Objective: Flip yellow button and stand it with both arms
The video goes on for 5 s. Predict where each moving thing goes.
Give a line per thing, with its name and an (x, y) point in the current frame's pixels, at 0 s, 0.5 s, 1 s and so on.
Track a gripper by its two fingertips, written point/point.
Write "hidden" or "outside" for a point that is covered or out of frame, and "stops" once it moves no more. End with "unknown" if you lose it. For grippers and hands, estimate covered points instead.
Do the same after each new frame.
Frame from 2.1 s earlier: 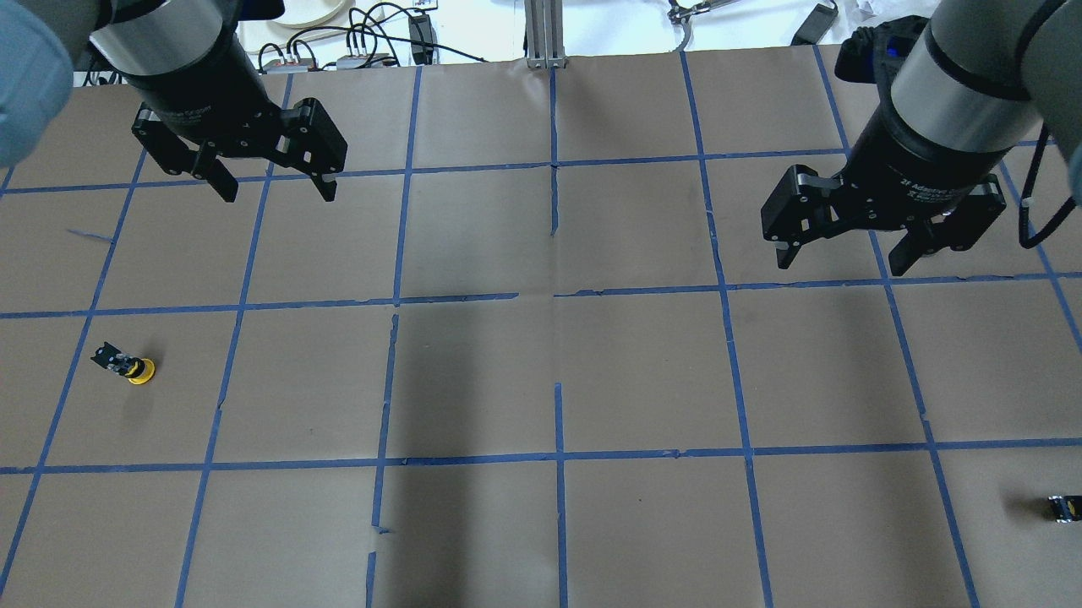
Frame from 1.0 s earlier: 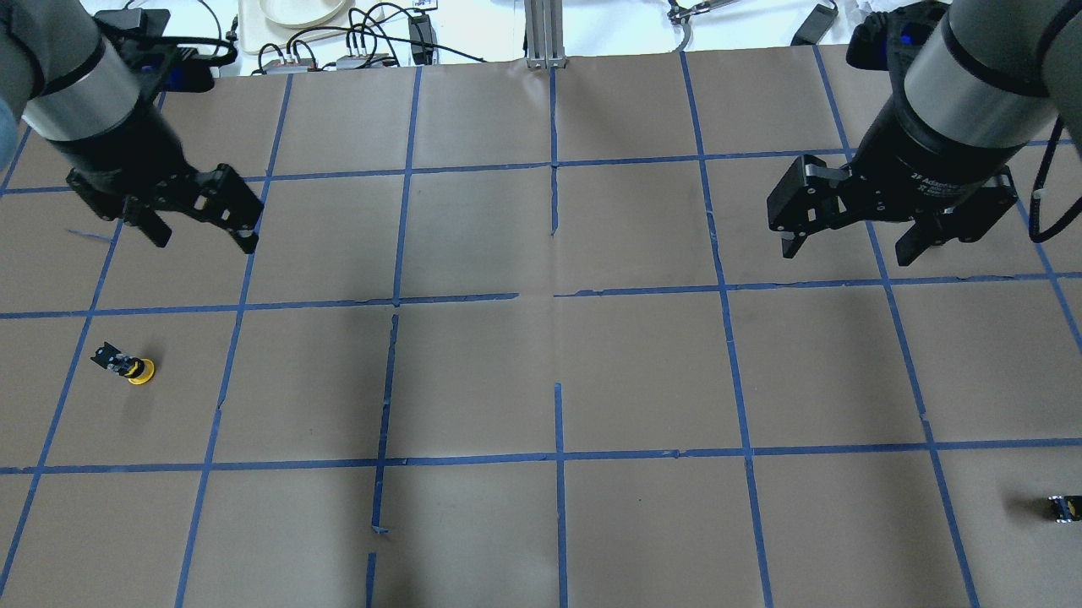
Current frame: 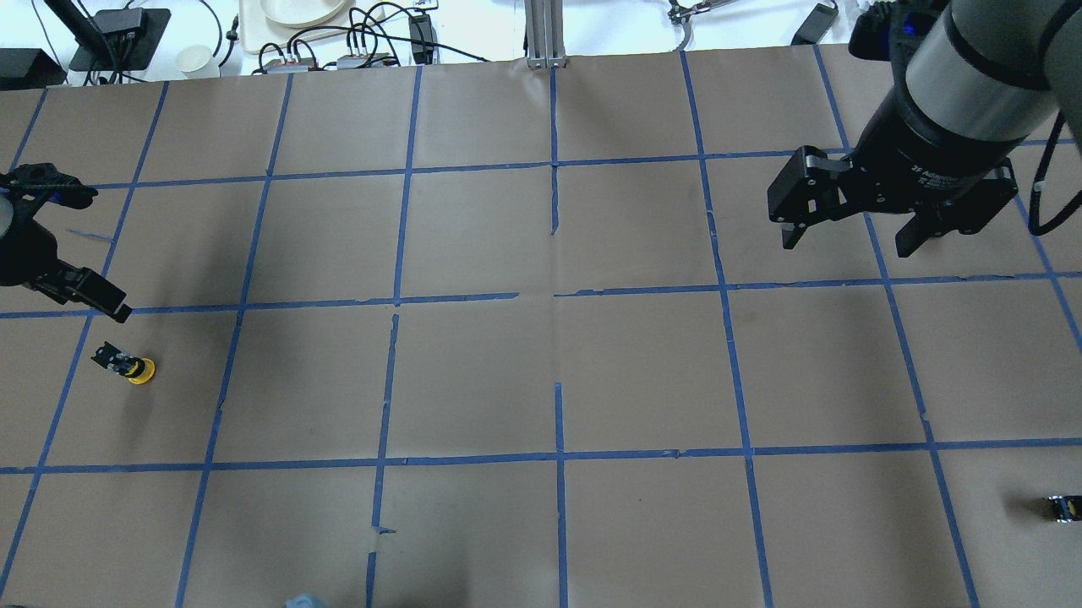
yellow push button: (125, 363) (125, 363) (125, 363) (125, 363) (127, 361) (142, 354) (191, 345) (296, 348) (371, 285) (446, 223) (498, 178)
robot's left gripper: (73, 293)/(130, 309) (69, 319)/(117, 338) (82, 342)/(126, 365) (90, 345)/(136, 370) (94, 344)/(136, 367) (113, 339)/(133, 350) (148, 330)/(168, 337) (252, 334)/(270, 335) (351, 308)/(362, 297) (425, 239)/(429, 215) (481, 194)/(485, 160)
robot's right gripper: (790, 241)/(894, 249) (791, 239)/(895, 247) (793, 238)/(897, 246) (793, 238)/(897, 246) (793, 238)/(897, 246) (789, 244)/(893, 253) (777, 236)/(878, 266) (709, 206)/(788, 268) (680, 160)/(734, 246) (661, 144)/(705, 241) (633, 124)/(672, 230)

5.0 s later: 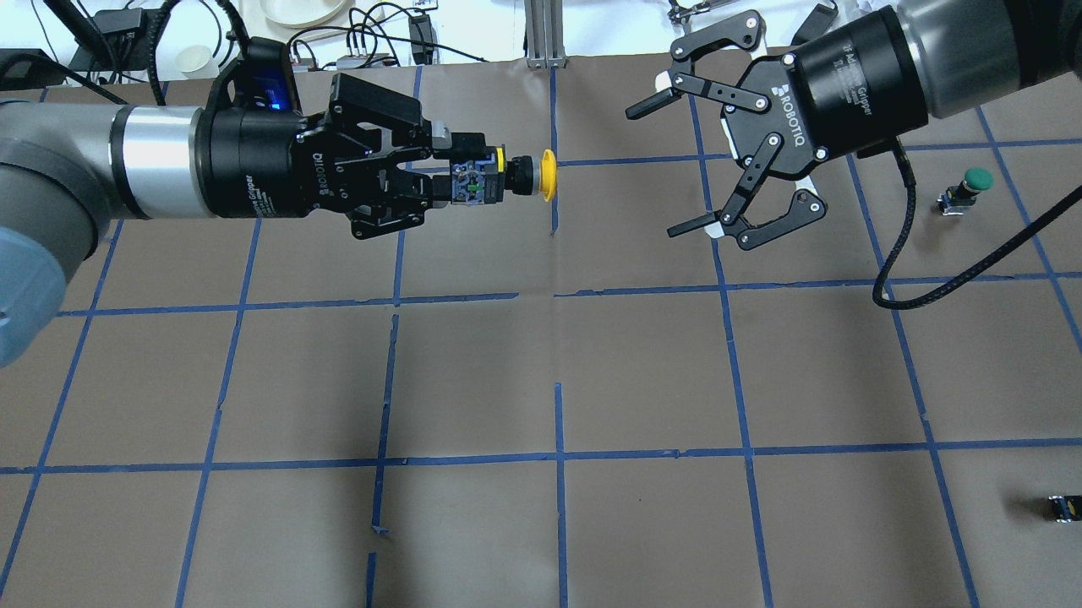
yellow push button: (500, 176) (500, 136) (500, 123) (500, 123) (501, 121) (502, 118) (503, 117) (512, 111) (616, 98) (723, 176) (827, 265)
robot's left gripper: (482, 193)/(486, 158) (490, 160)/(491, 120) (490, 140)/(489, 97) (491, 139)/(490, 97) (491, 139)/(490, 96) (491, 135)/(489, 92) (492, 138)/(490, 95) (481, 161)/(475, 71) (464, 183)/(468, 92) (416, 201)/(449, 132) (361, 207)/(428, 176)
robot's right gripper: (631, 123)/(670, 230) (589, 110)/(625, 223) (575, 80)/(604, 198) (560, 59)/(583, 180) (539, 60)/(564, 177) (531, 78)/(547, 159) (529, 93)/(539, 145) (534, 90)/(544, 142) (640, 68)/(648, 117) (732, 166)/(754, 200) (816, 244)/(845, 268)

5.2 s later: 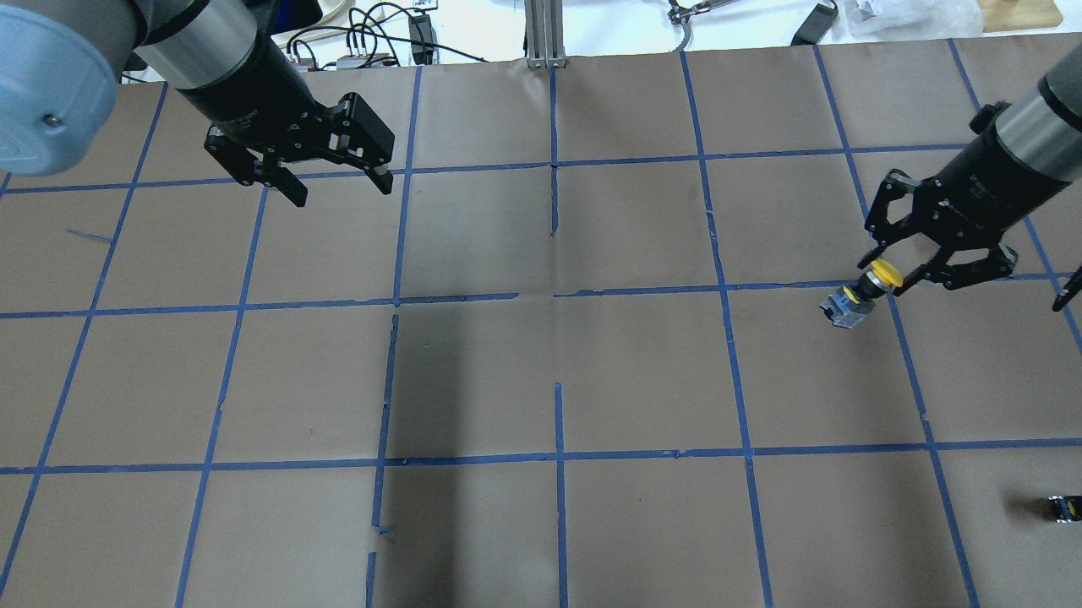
yellow push button: (861, 294) (970, 314) (1006, 305) (1011, 297) (1015, 294) (1015, 310) (1011, 323) stops
robot's left gripper: (330, 203)/(405, 185) (273, 190)/(356, 189) (256, 191)/(340, 197) (246, 194)/(330, 200) stops
robot's right gripper: (856, 264)/(886, 286) (970, 291)/(1003, 312) (1013, 274)/(1043, 292) (1016, 271)/(1046, 289) (1021, 274)/(1050, 292) (1020, 291)/(1048, 309) (1015, 297)/(1043, 315) (1021, 298)/(1062, 322) (1024, 277)/outside (1012, 250)/outside (914, 214)/(1000, 241)

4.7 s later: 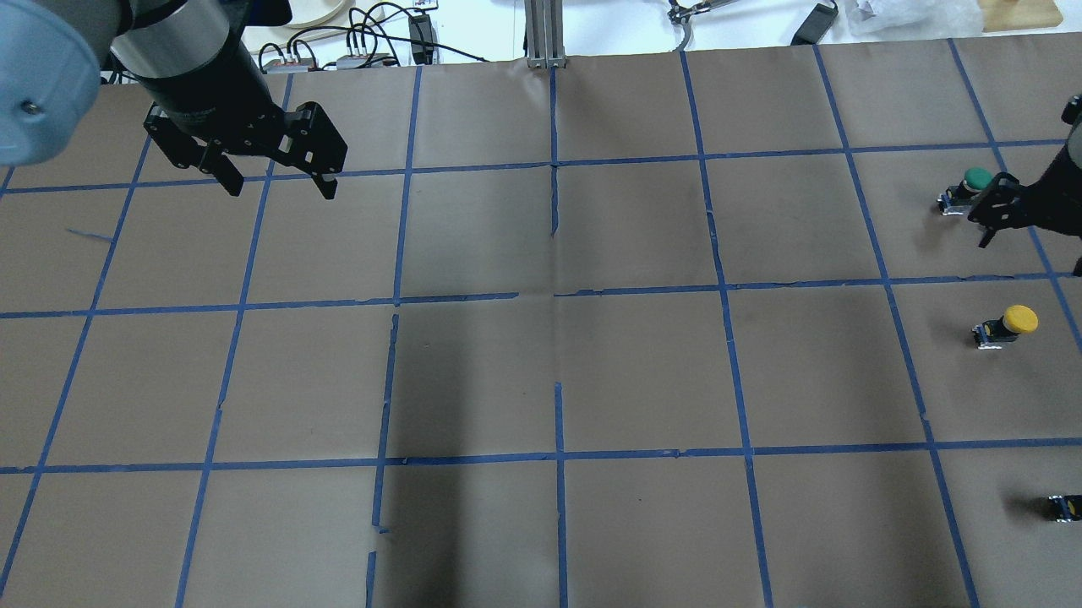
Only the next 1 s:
robot's right gripper: (967, 237)/(1052, 264) (848, 198)/(936, 216) (772, 224)/(867, 229)

